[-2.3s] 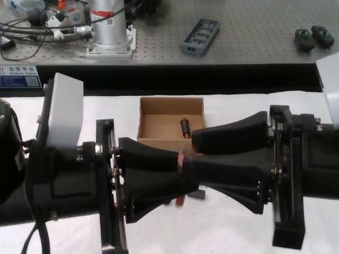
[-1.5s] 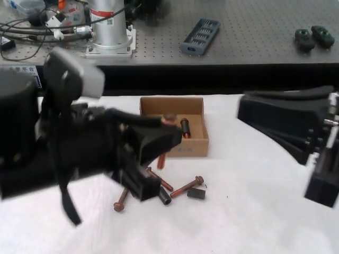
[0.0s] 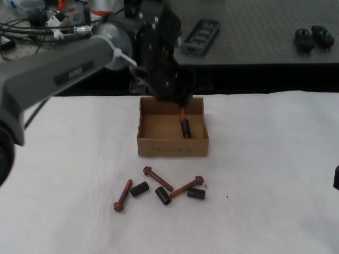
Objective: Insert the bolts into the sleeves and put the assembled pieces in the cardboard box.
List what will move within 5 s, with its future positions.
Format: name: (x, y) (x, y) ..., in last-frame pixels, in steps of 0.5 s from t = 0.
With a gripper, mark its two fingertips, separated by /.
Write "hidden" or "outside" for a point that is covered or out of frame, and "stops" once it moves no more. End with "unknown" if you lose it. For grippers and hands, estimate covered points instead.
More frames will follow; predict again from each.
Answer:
copper bolt: (183, 106) hidden (177, 132) stops
black sleeve: (183, 99) hidden (177, 131) stops
black sleeve: (140, 189) (140, 189) (140, 189) (140, 189) (140, 189) (140, 189) (140, 189) hidden (145, 186) (146, 187) (150, 175)
robot's left gripper: (195, 70)/(202, 69) (191, 109)/(198, 109) (184, 105)/(197, 104) (178, 42)/(191, 43) (154, 62)/(163, 64) (127, 130)/(135, 135) (149, 132)/(155, 139) (152, 161)/(157, 168) (155, 160)/(160, 167) (156, 162)/(161, 168) (155, 151)/(161, 155)
robot's right gripper: outside outside outside outside (284, 164)/(286, 163) (276, 153)/(277, 152) (275, 154)/(277, 154) (275, 155)/(277, 154) (275, 155)/(277, 154) (276, 157)/(277, 156) (278, 176)/(280, 175)

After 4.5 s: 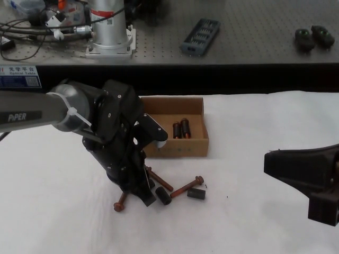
copper bolt: (123, 197) (123, 197) (123, 197) (123, 197) (123, 197) (123, 197) (123, 197) (124, 197) (123, 197) (122, 199) (117, 193)
black sleeve: (146, 187) (150, 175) (118, 191) (87, 208) (61, 222) (49, 233) (45, 240) stops
robot's left gripper: (156, 162)/(161, 168) (155, 151)/(161, 155) (132, 154)/(139, 158) (87, 178)/(95, 184) (50, 187)/(60, 193) (35, 199)/(45, 206) (35, 203)/(45, 210) stops
robot's right gripper: (276, 157)/(277, 156) (278, 176)/(280, 175) (256, 159)/(257, 157) (204, 140)/(204, 138) (144, 163)/(144, 161) (129, 179)/(129, 177) (123, 187)/(118, 171) (127, 204)/(122, 188) (126, 206)/(121, 193) (123, 202)/(122, 199) (119, 203)/(120, 200)

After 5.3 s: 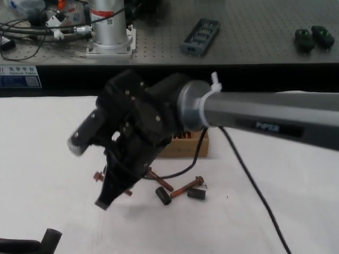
copper bolt: (112, 184) (159, 163) (212, 129) (260, 91) (239, 109) (228, 105) (228, 103) (228, 104) (225, 111) (206, 138) (199, 122)
black sleeve: (50, 242) (80, 230) (140, 206) (201, 177) (215, 166) (217, 165) (217, 159) (217, 151) (217, 145) (214, 130) (205, 114)
robot's left gripper: (40, 206)/(49, 213) (66, 195)/(74, 204) (156, 170)/(161, 179) (205, 151)/(211, 163) (207, 135)/(213, 148) (208, 137)/(215, 150) (207, 127)/(214, 141) (203, 119)/(210, 131) (201, 114)/(208, 126) (194, 101)/(202, 111) (182, 81)/(191, 90)
robot's right gripper: (111, 181)/(113, 179) (164, 168)/(167, 166) (224, 119)/(227, 117) (273, 76)/(275, 74) (236, 108)/(238, 106) (232, 96)/(235, 94) (230, 104)/(232, 101) (232, 102)/(234, 100) (232, 103)/(234, 101) (236, 92)/(240, 89) (266, 70)/(271, 68)

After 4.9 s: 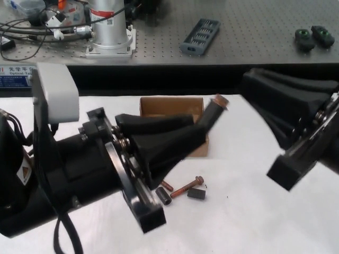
copper bolt: (203, 125) (183, 110) (181, 106) (179, 102) (177, 102) (175, 118) (173, 128) stops
black sleeve: (210, 116) (188, 103) (184, 101) (181, 98) (177, 99) (174, 115) (173, 125) stops
robot's left gripper: (188, 88)/(197, 99) (170, 68)/(180, 74) (192, 37)/(200, 40) (187, 34)/(195, 36) (176, 76)/(182, 78) (171, 101)/(177, 103) (173, 100)/(179, 101) (175, 93)/(184, 95) (170, 26)/(180, 25) (123, 40)/(127, 41) (91, 67)/(95, 68)
robot's right gripper: (256, 74)/(261, 72) (294, 111)/(300, 109) (322, 165)/(327, 163) (325, 183)/(330, 181) (326, 189)/(332, 186) (326, 190)/(332, 187) (326, 190)/(332, 187) (326, 190)/(332, 187) (290, 183)/(294, 180) (238, 171)/(242, 169) (198, 188)/(202, 184)

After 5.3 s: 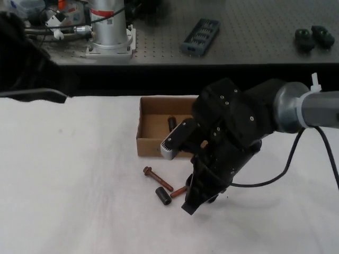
black sleeve: hidden hidden hidden hidden hidden hidden hidden hidden (308, 229) (338, 241) hidden
robot's left gripper: (74, 44)/(80, 45) (57, 143)/(62, 144) (68, 152)/(72, 153) (68, 152)/(73, 153) (68, 152)/(73, 153) (68, 152)/(73, 153) (76, 151)/(81, 152) (132, 140)/(135, 142) (182, 138)/(194, 149) (200, 134)/(209, 145) (203, 147)/(212, 157)
robot's right gripper: (192, 203)/(200, 192) (198, 195)/(205, 186) (193, 201)/(200, 193) (185, 199)/(191, 190) (192, 200)/(198, 192) (197, 206)/(200, 202) (198, 156)/(202, 153) (243, 198)/(248, 194) (321, 236)/(327, 233) outside outside

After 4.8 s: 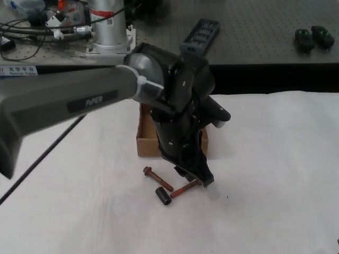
copper bolt: (188, 187) (188, 187) (188, 187) (188, 187) (190, 169) (201, 138) (218, 98) (226, 76) (225, 84) (226, 91) (226, 94)
black sleeve: hidden hidden hidden hidden (338, 230) (318, 211) (285, 179) (245, 158) (226, 158) (231, 152) (233, 147)
robot's left gripper: (204, 141)/(213, 152) (203, 153)/(211, 164) (208, 153)/(217, 163) (209, 159)/(217, 168) (212, 156)/(214, 159) (234, 82)/(237, 84) (252, 33)/(256, 34) (231, 29)/(235, 31) (228, 22)/(231, 24) (232, 40)/(235, 43) (232, 40)/(235, 43)
robot's right gripper: outside outside outside outside outside outside (318, 191)/(323, 186) (235, 163)/(238, 158) (221, 186)/(224, 181) (231, 156)/(234, 151) (226, 158)/(230, 154)

